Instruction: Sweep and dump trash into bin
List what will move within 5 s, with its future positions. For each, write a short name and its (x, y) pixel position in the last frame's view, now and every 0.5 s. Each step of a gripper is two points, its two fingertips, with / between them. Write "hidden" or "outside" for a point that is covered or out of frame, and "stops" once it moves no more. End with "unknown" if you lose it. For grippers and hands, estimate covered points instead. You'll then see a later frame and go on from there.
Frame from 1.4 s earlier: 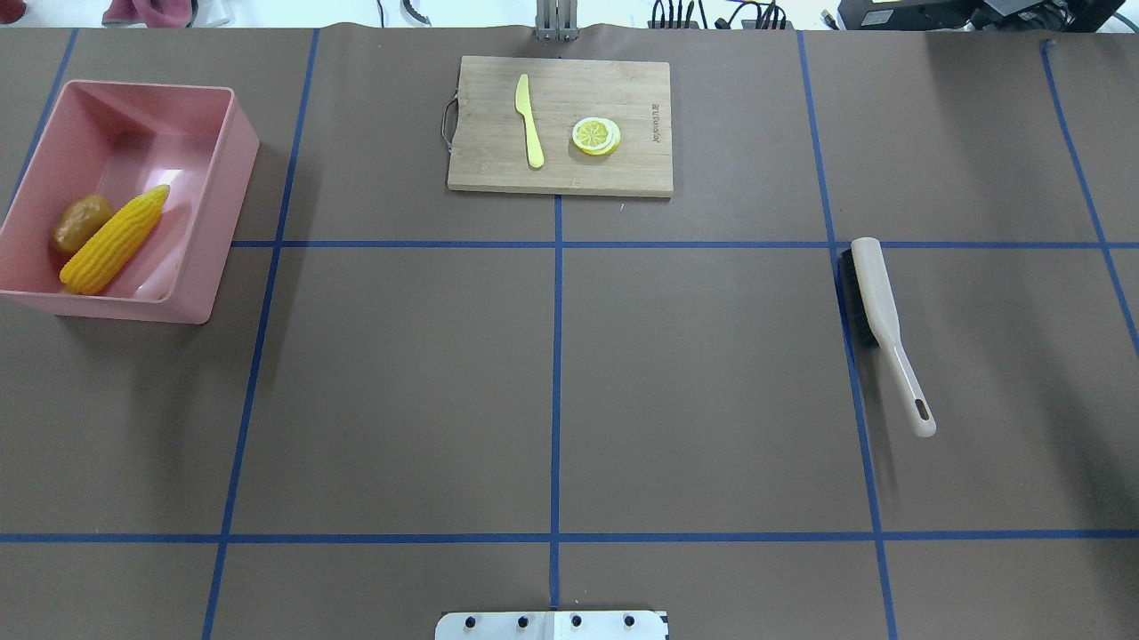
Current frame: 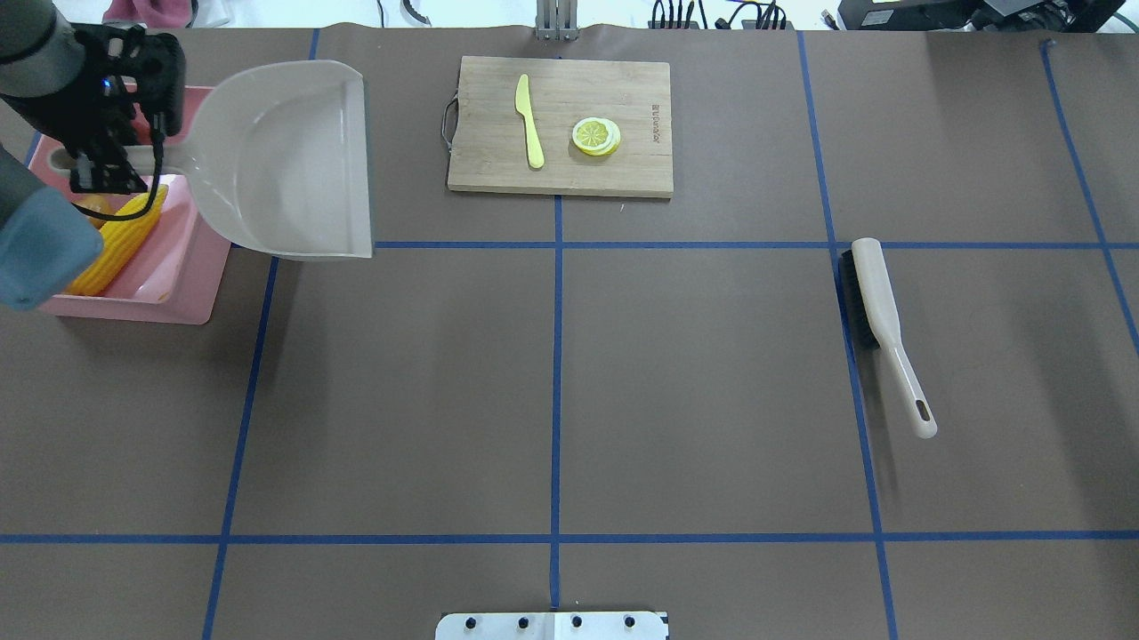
white plastic dustpan: (271, 162) (350, 225) (394, 263) (406, 282) (418, 301) (415, 309) stops
robot's left gripper: (146, 169)/(144, 195) (240, 243)/(237, 267) (284, 268)/(282, 291) (311, 282)/(308, 304) (319, 292)/(314, 314) (315, 291)/(308, 312) (315, 278)/(303, 321) (315, 250)/(299, 312) (224, 175)/(238, 243) (1, 79)/(59, 142) outside

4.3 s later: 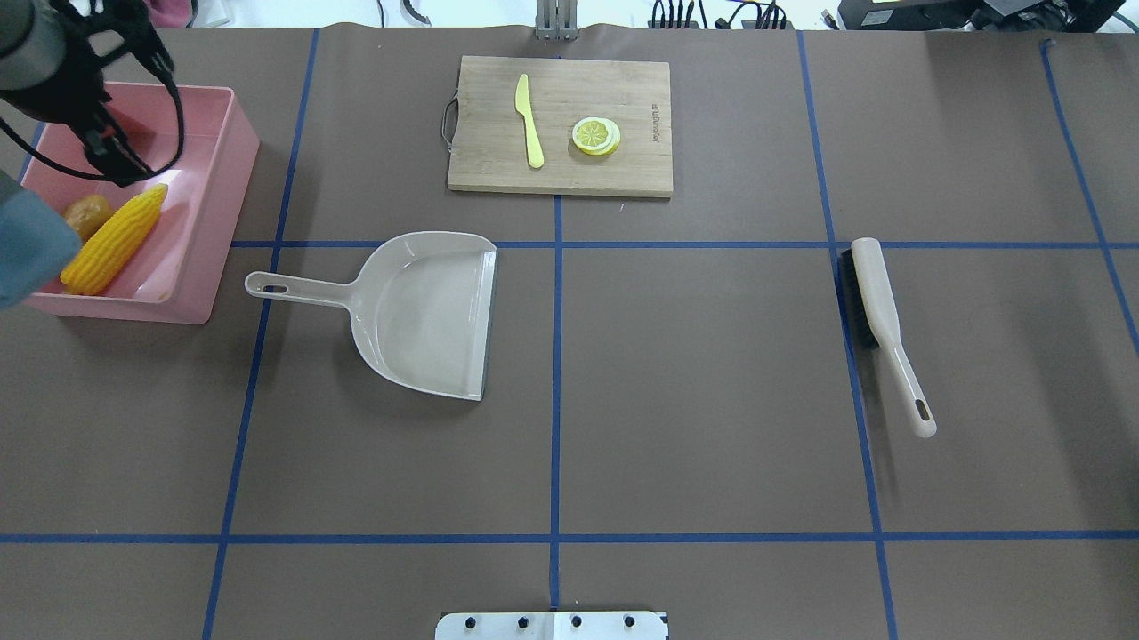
robot's left gripper: (108, 112)/(146, 180) outside outside outside outside outside outside outside outside stops

